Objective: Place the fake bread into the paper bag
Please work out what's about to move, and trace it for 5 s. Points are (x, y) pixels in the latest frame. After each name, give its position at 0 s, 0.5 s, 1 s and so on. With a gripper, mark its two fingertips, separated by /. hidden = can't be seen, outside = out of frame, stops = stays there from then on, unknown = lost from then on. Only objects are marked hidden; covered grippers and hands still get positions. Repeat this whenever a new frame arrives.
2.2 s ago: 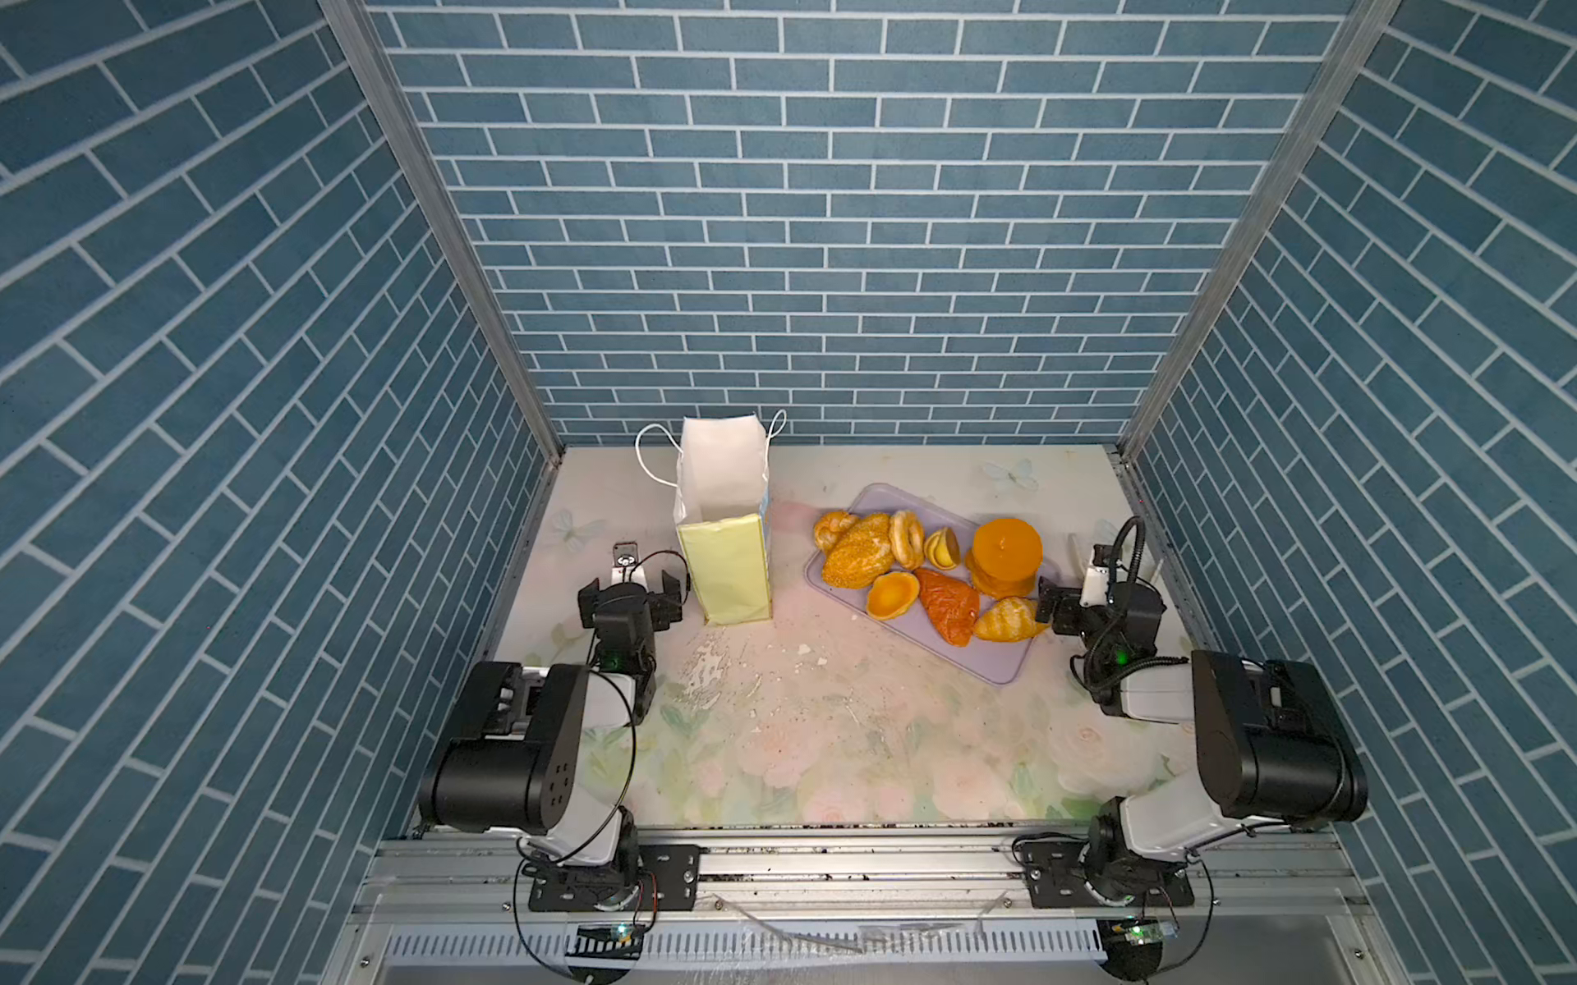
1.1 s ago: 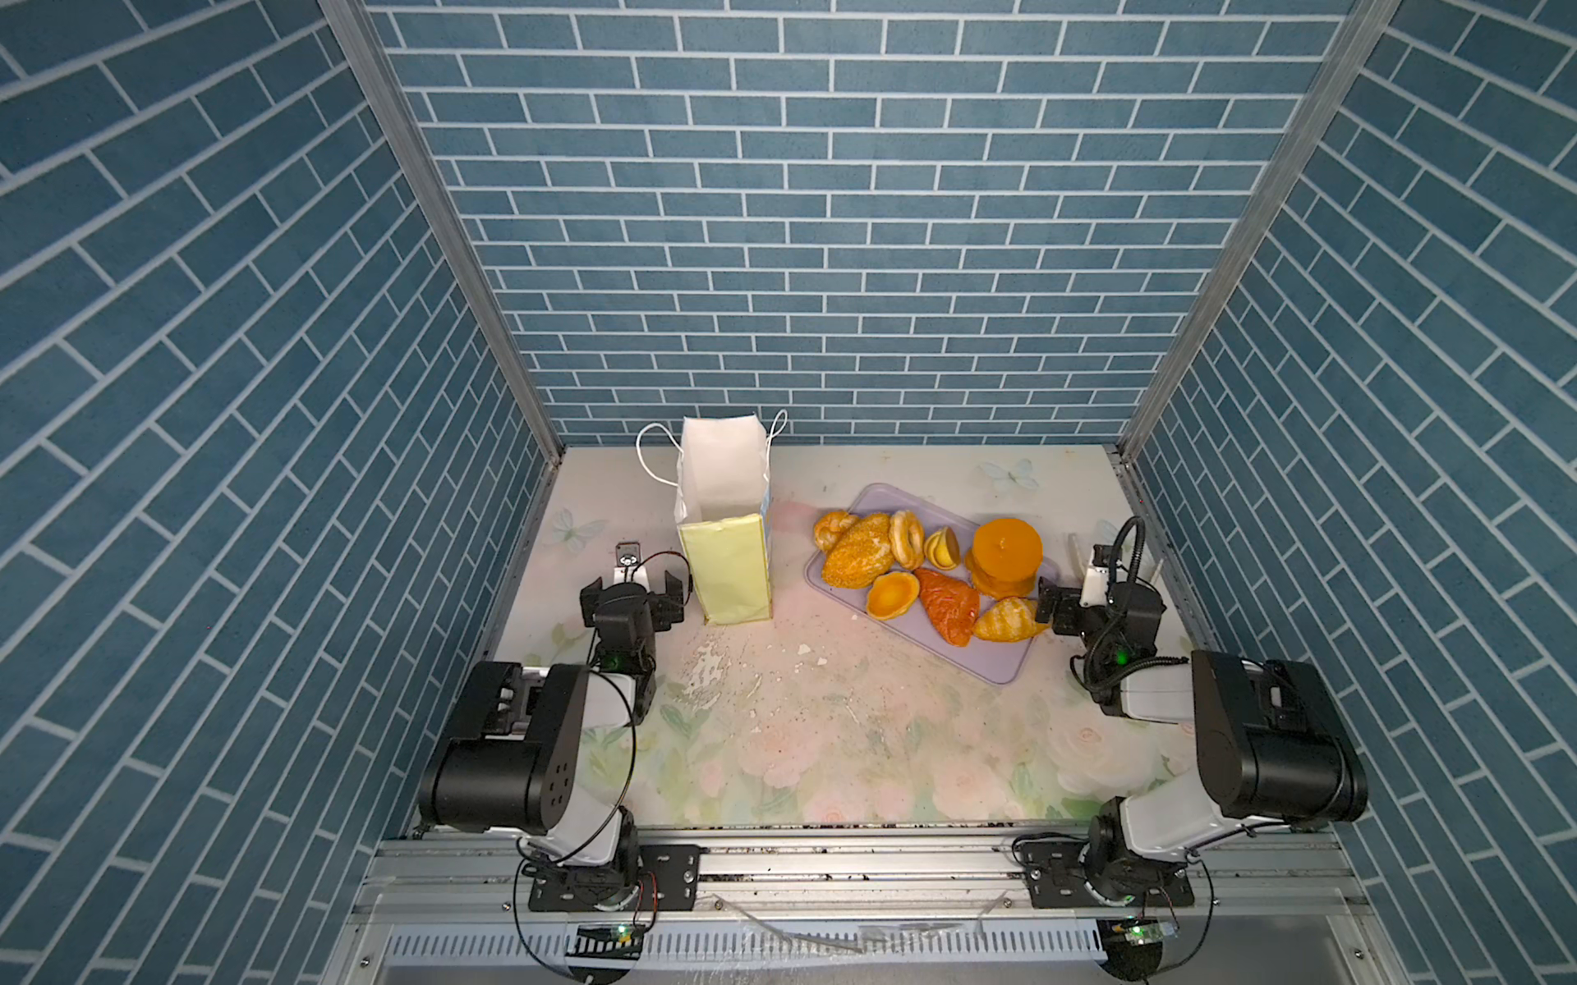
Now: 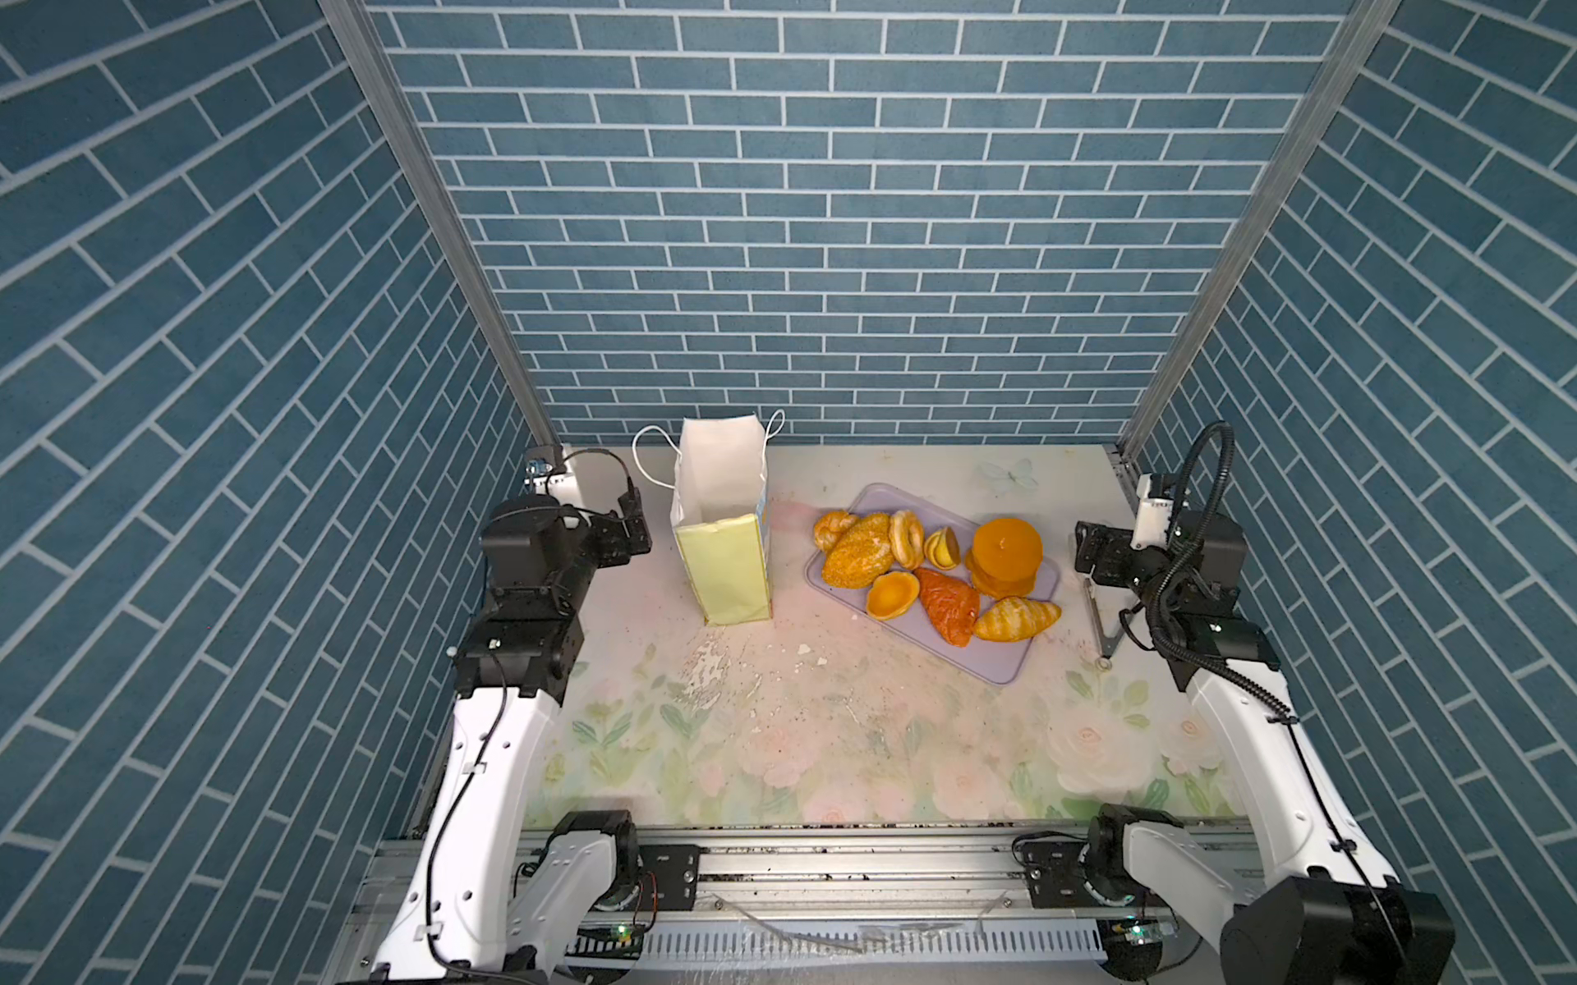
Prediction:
white and yellow-green paper bag: (724, 522) (724, 522) (724, 522) (727, 543) (731, 561) (737, 574) stops
robot's left gripper: (567, 502)/(639, 493) (609, 476)/(660, 466) (652, 458)/(667, 454) (674, 476)/(674, 476) (686, 510)/(686, 509) (699, 536)/(699, 536) (661, 541)/(696, 527) (622, 506)/(673, 491) (616, 514)/(669, 501) stops
robot's right gripper: (1078, 525)/(1135, 533) (1026, 538)/(1074, 540) (992, 540)/(1032, 540) (983, 542)/(1022, 542) (981, 542)/(1019, 542) (981, 542)/(1019, 542) (986, 540)/(1034, 544) (1053, 561)/(1108, 583) (1084, 620)/(1140, 648) (1085, 637)/(1138, 661) (1091, 625)/(1134, 644)

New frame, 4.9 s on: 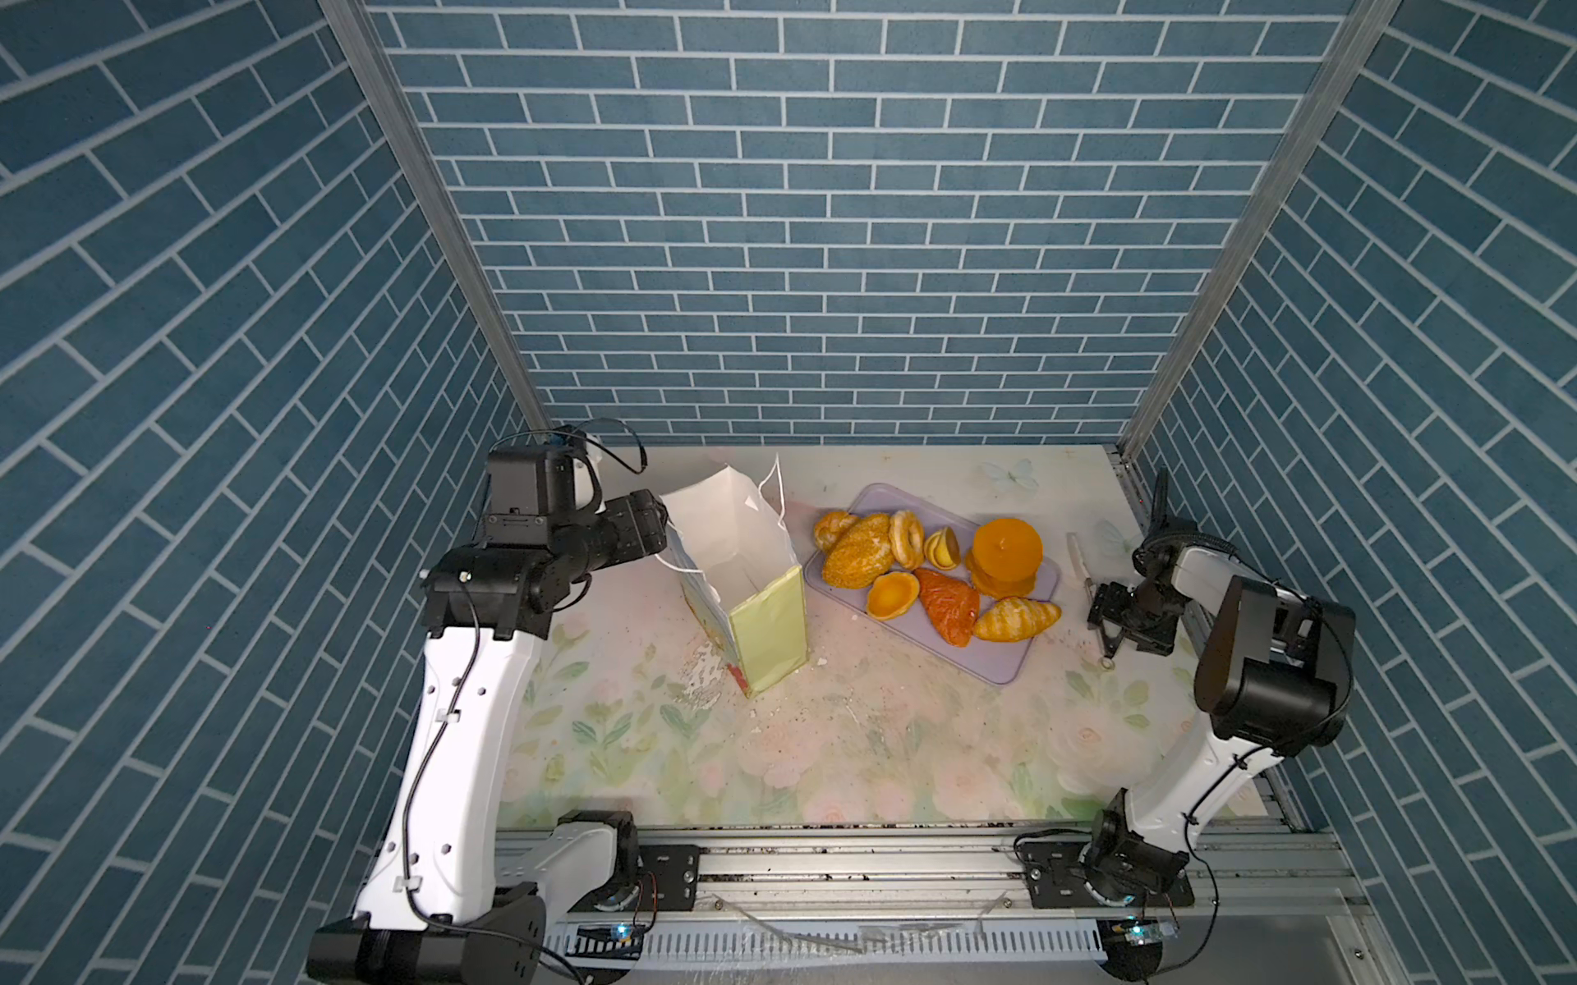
large round orange bread: (1003, 557) (1003, 557) (1003, 557) (1003, 557) (1003, 557) (1003, 557) (1003, 557) (1003, 557) (1003, 557) (1006, 551) (986, 504)
metal tongs with white tips: (1109, 598) (1109, 598) (1099, 588) (1099, 586) (1102, 578) (1106, 565) (1122, 552) (1062, 552) (1027, 567) (1029, 569) (1016, 529)
robot's right gripper: (1091, 627)/(1135, 647) (1088, 618)/(1122, 632) (1076, 612)/(1115, 624) (1081, 612)/(1114, 624) (1091, 598)/(1121, 608) (1094, 583)/(1125, 592) (1119, 561)/(1154, 569) (1066, 566)/(1099, 570) (1032, 587)/(1066, 589) (1030, 590)/(1055, 589) (1056, 554)/(1082, 553)

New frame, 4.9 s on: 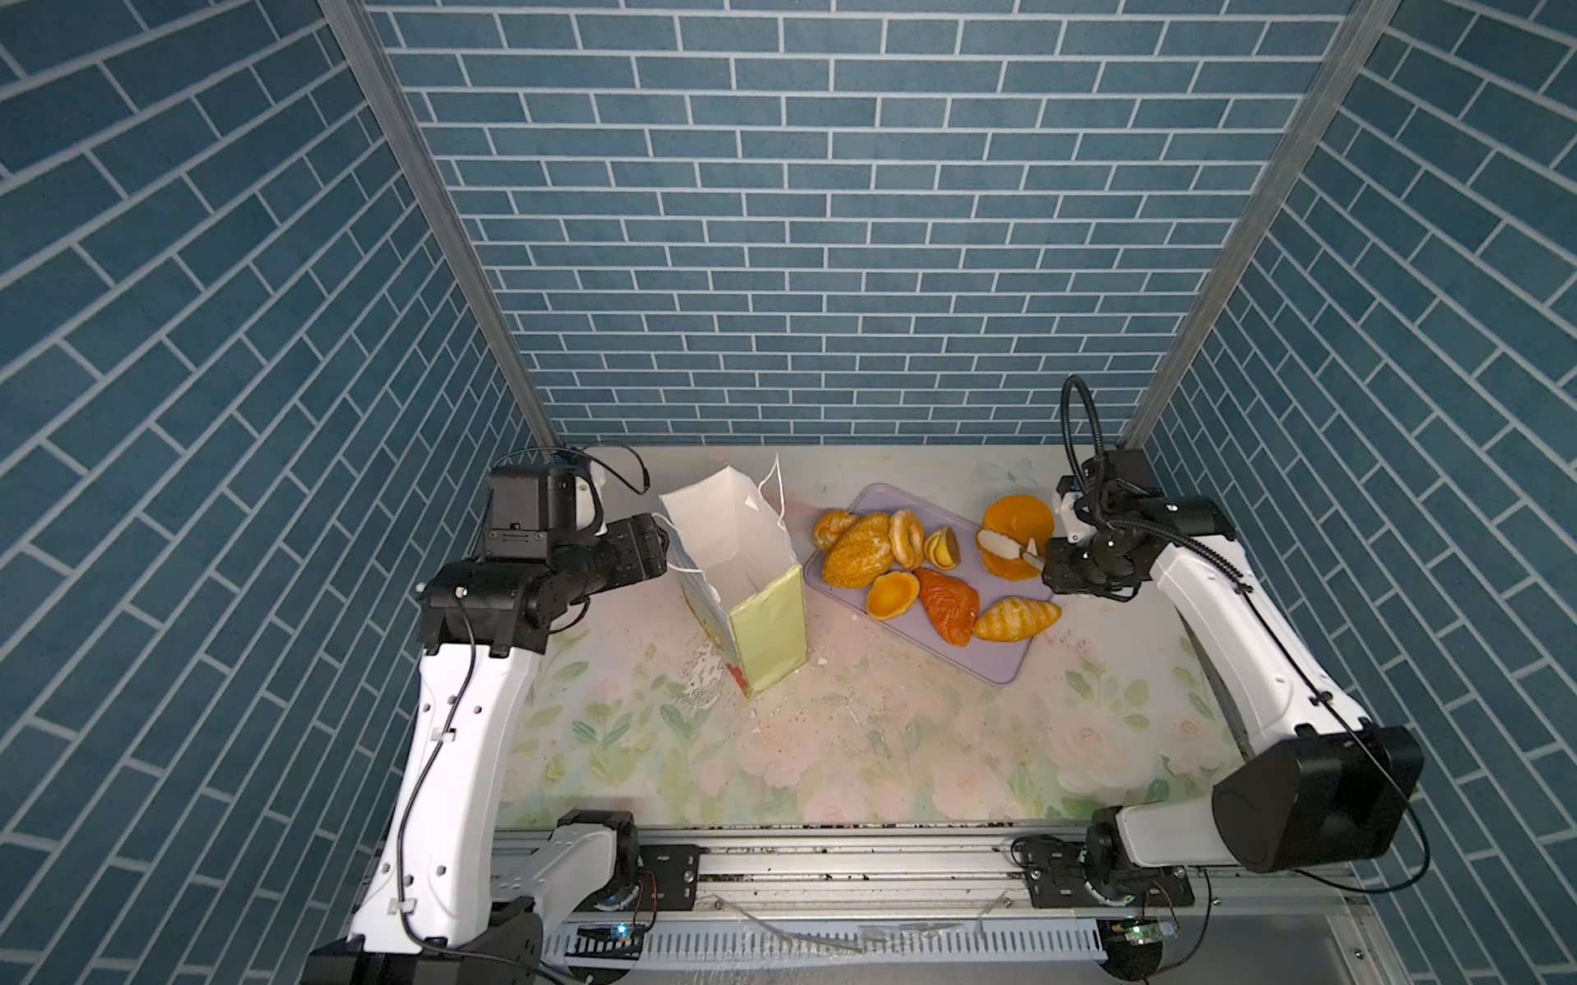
white and yellow-green paper bag: (739, 579) (739, 579) (739, 579) (739, 579) (747, 571) (751, 558) (750, 550) stops
large round orange bread: (1015, 537) (906, 412) (766, 401) (724, 494) (740, 493) (748, 488) (748, 518) (747, 564) stops
metal tongs with white tips: (1040, 557) (952, 455) (828, 447) (785, 525) (795, 526) (798, 524) (834, 574) (887, 648) (934, 675) stops
robot's left gripper: (620, 549)/(672, 534) (650, 530)/(682, 521) (664, 529)/(672, 526) (664, 529)/(665, 528) (680, 498)/(681, 498) (686, 479)/(687, 479) (686, 483)/(687, 483) (688, 497)/(688, 497) (684, 497)/(685, 497) (681, 497)/(682, 497) (672, 495)/(673, 495)
robot's right gripper: (1044, 579)/(1070, 577) (1012, 481)/(1036, 475) (867, 468)/(885, 451) (820, 545)/(835, 526) (827, 554)/(845, 536) (832, 540)/(852, 523) (818, 542)/(851, 515) (822, 530)/(853, 505) (894, 594)/(928, 573) (893, 653)/(929, 632) (886, 671)/(920, 646)

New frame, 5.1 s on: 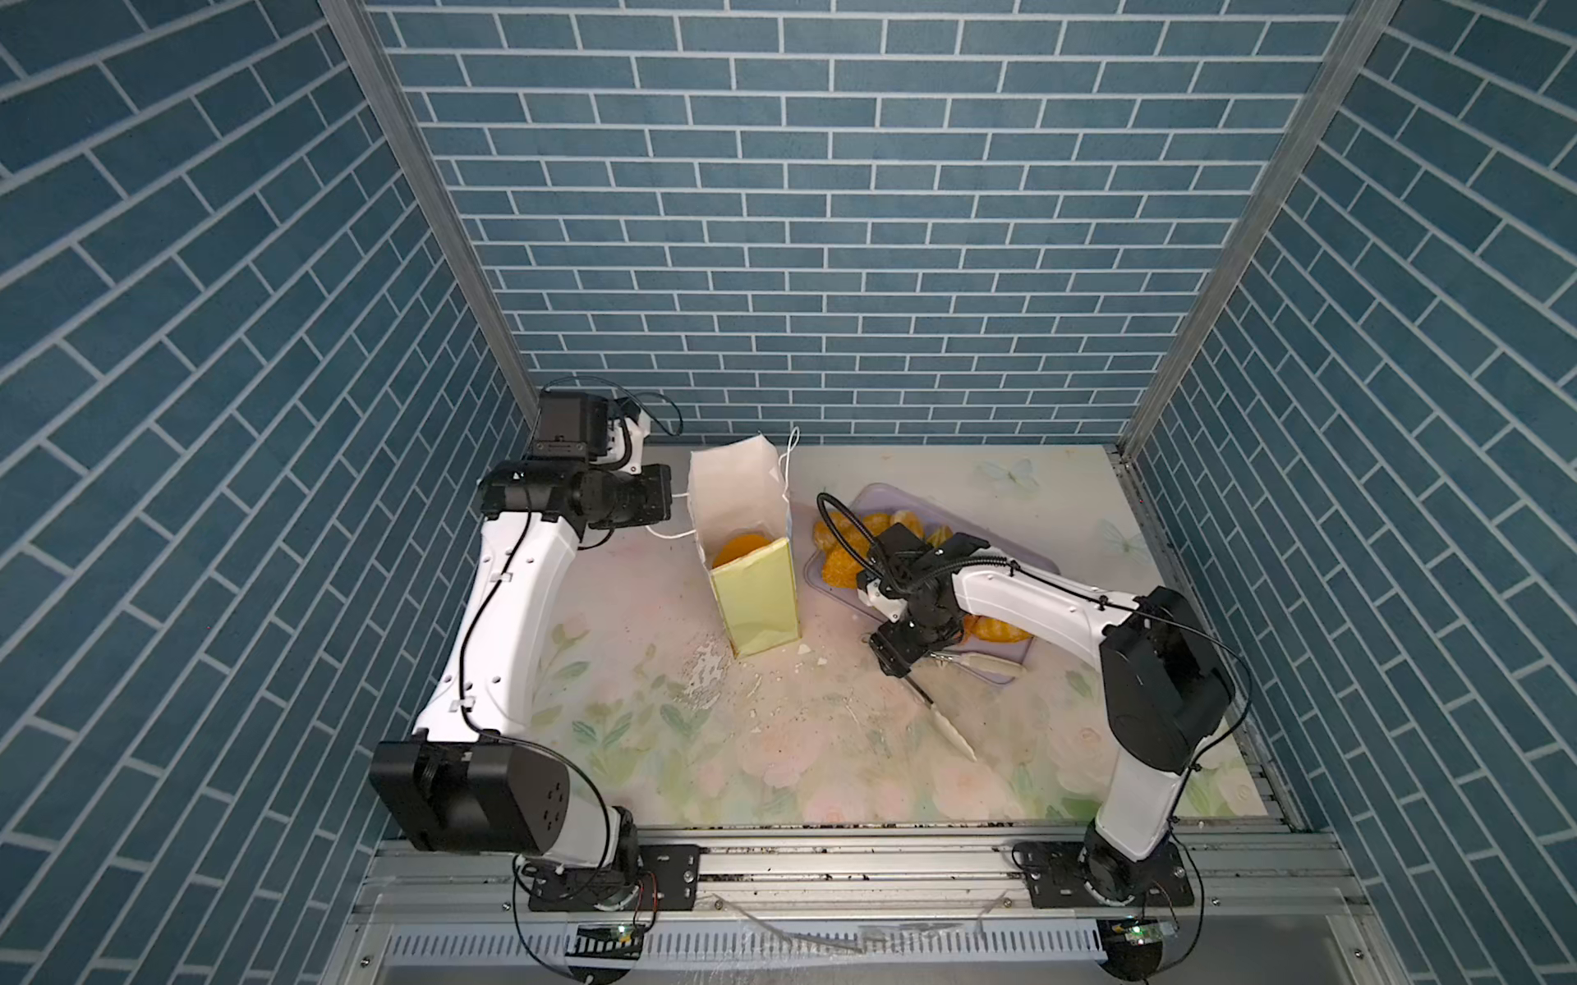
metal tongs with white tips: (934, 675) (934, 675) (934, 675) (936, 675) (940, 675) (948, 674) (936, 647) (923, 615) (914, 573) (913, 551) (909, 546)
robot's left gripper: (672, 495)/(672, 495) (672, 495)/(673, 495) (658, 497)/(677, 494) (653, 502)/(681, 497) (649, 501)/(682, 497) (632, 499)/(673, 494) (633, 488)/(681, 489) (694, 488)/(739, 497) (818, 524)/(858, 551) (864, 554)/(907, 587) (871, 557)/(911, 586)
robot's right gripper: (885, 671)/(919, 645) (891, 675)/(923, 647) (896, 677)/(925, 650) (903, 684)/(930, 653) (914, 688)/(940, 655) (917, 674)/(932, 655) (910, 651)/(924, 634) (898, 593)/(915, 580) (900, 551)/(919, 541) (899, 532)/(918, 523) (895, 530)/(912, 521)

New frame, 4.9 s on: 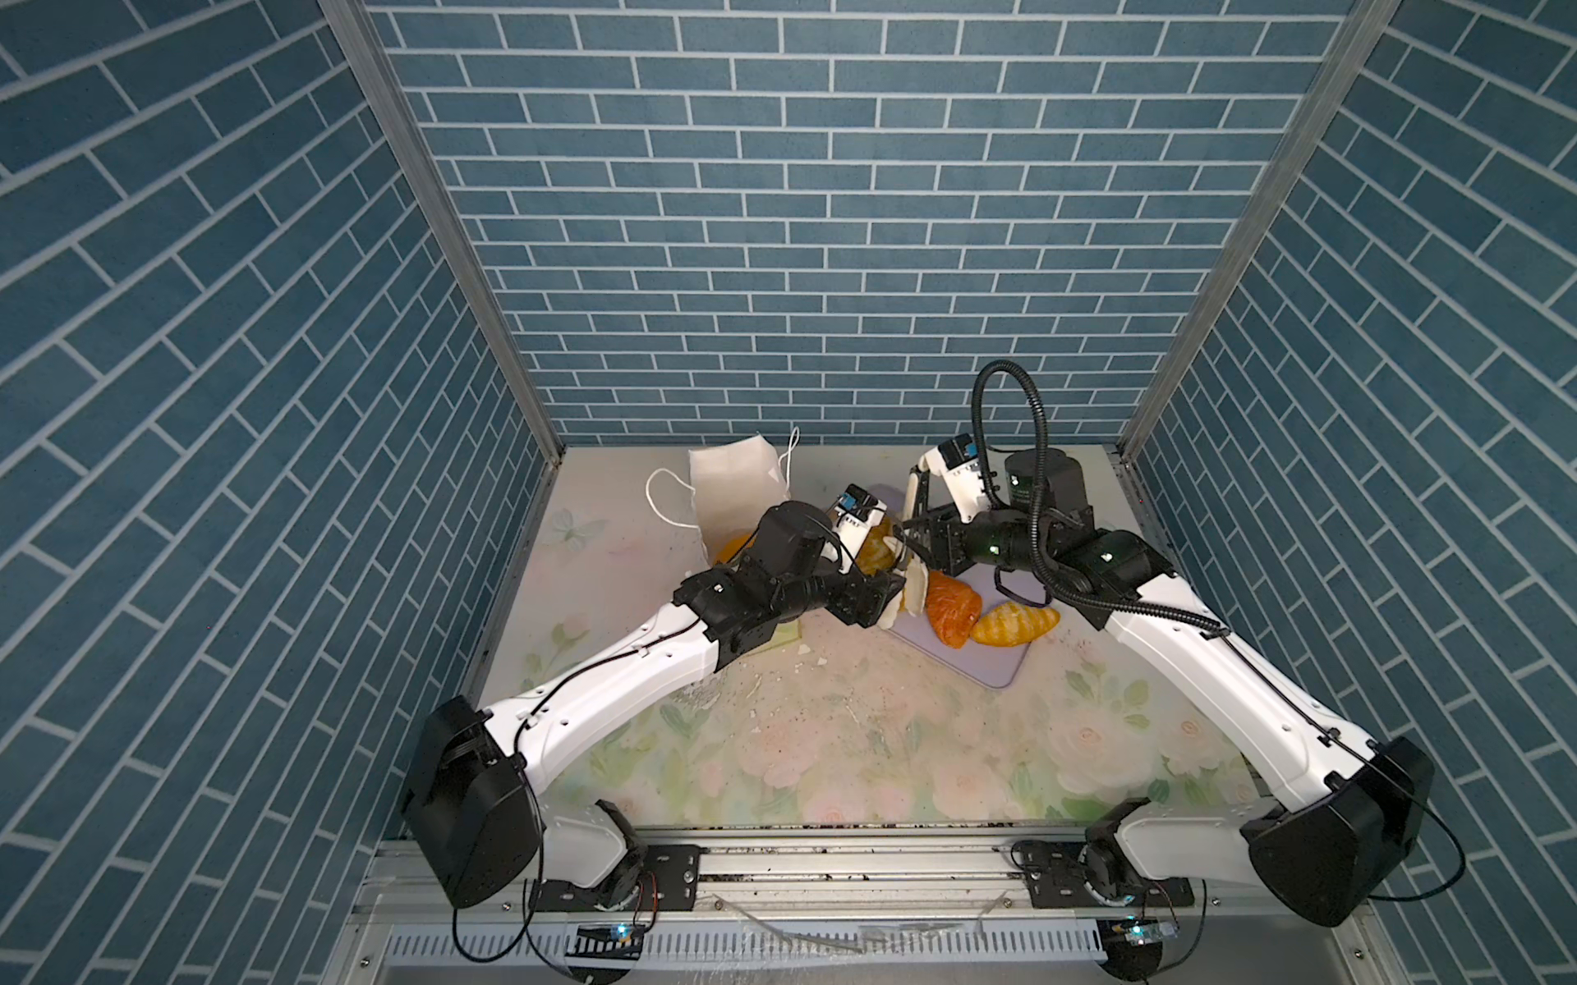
metal tongs with white tips: (909, 547) (908, 545) (907, 542) (907, 537) (905, 535) (903, 547) (909, 559) (922, 573) (934, 586) (949, 593) (949, 593)
robot's left gripper: (864, 554)/(905, 583) (882, 558)/(914, 582) (896, 555)/(911, 566) (894, 558)/(907, 568) (883, 552)/(894, 564) (870, 563)/(878, 574) (870, 575)/(877, 587) (885, 577)/(889, 590) (890, 584)/(893, 597) stops
robot's right gripper: (895, 529)/(913, 521) (892, 529)/(909, 522) (890, 525)/(907, 517) (893, 526)/(917, 516) (913, 528)/(946, 517) (917, 539)/(951, 531) (956, 533)/(991, 521) (948, 574)/(977, 561) (940, 596)/(966, 585) (938, 624)/(963, 612) (937, 626)/(962, 614)

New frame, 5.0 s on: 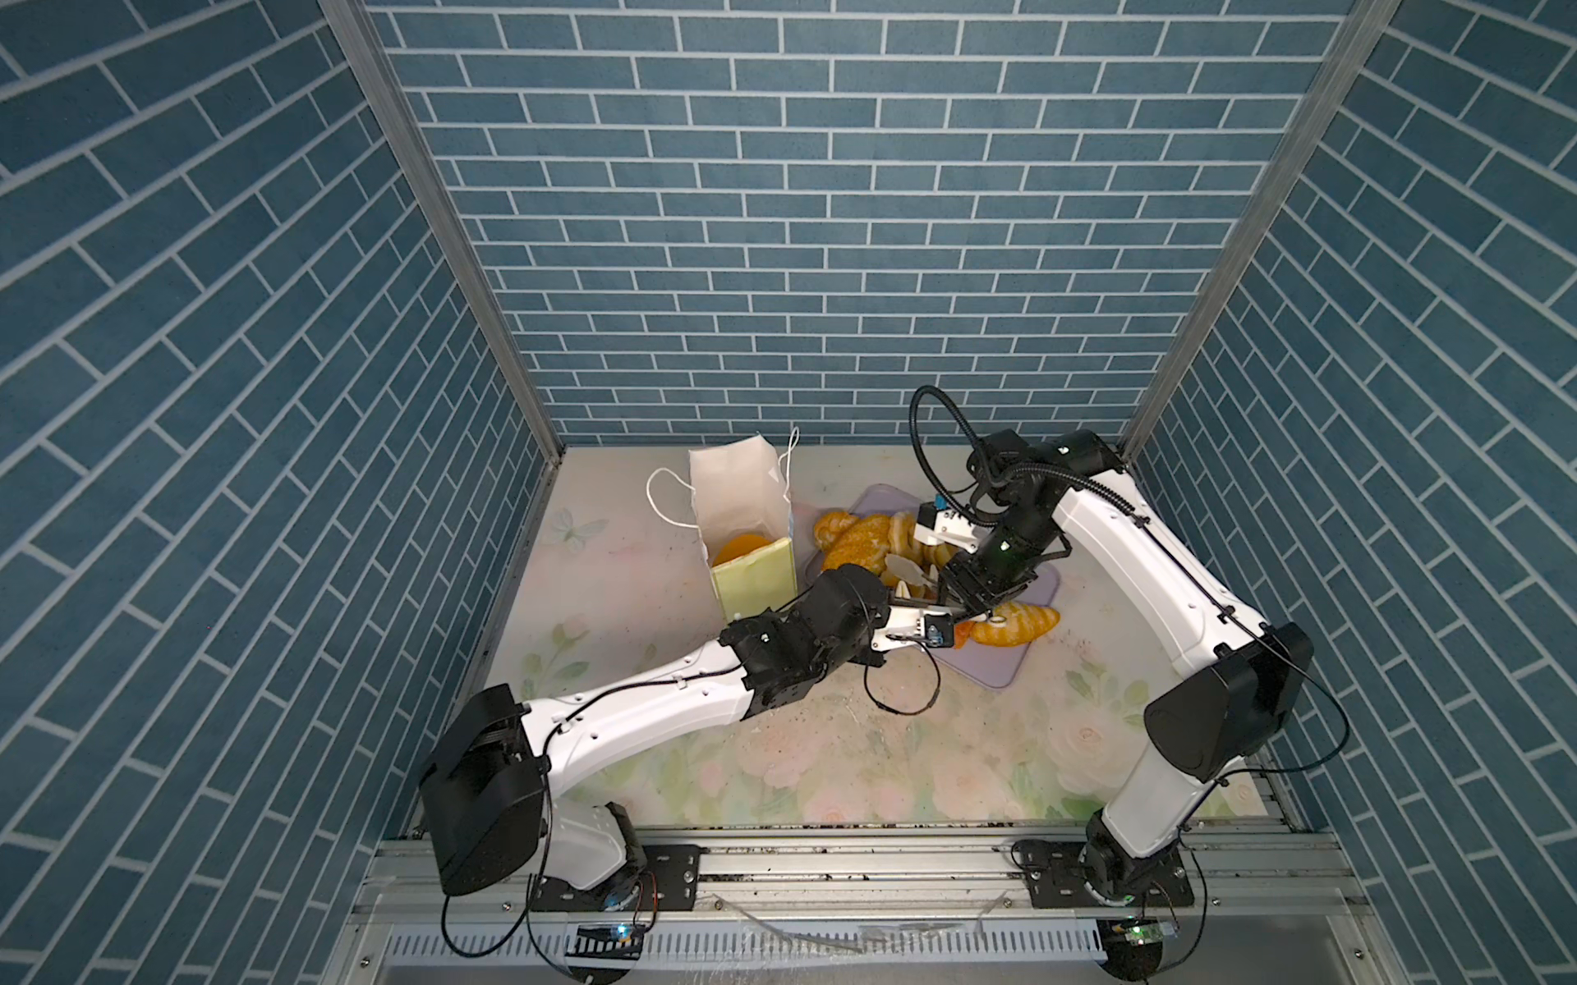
metal tongs with white tips: (949, 593) (949, 591) (946, 589) (926, 591) (943, 574) (970, 545) (981, 534) (981, 537) (971, 542) (951, 556) (946, 561)
robot's left gripper: (896, 591)/(897, 604) (898, 592)/(899, 605) (899, 590)/(900, 603) (899, 590)/(900, 603) (890, 557)/(900, 602) (880, 510)/(906, 558) (777, 426)/(830, 455) (609, 451)/(674, 447) (605, 480)/(668, 475) (582, 506)/(647, 500) (614, 516)/(670, 506)
robot's right gripper: (937, 626)/(962, 614) (935, 639)/(961, 626) (938, 642)/(959, 633) (939, 642)/(954, 635) (954, 628)/(967, 621) (976, 601)/(993, 594) (991, 581)/(1010, 575) (992, 582)/(1011, 575) (984, 577)/(1008, 568) (975, 592)/(997, 582) (969, 598)/(990, 591)

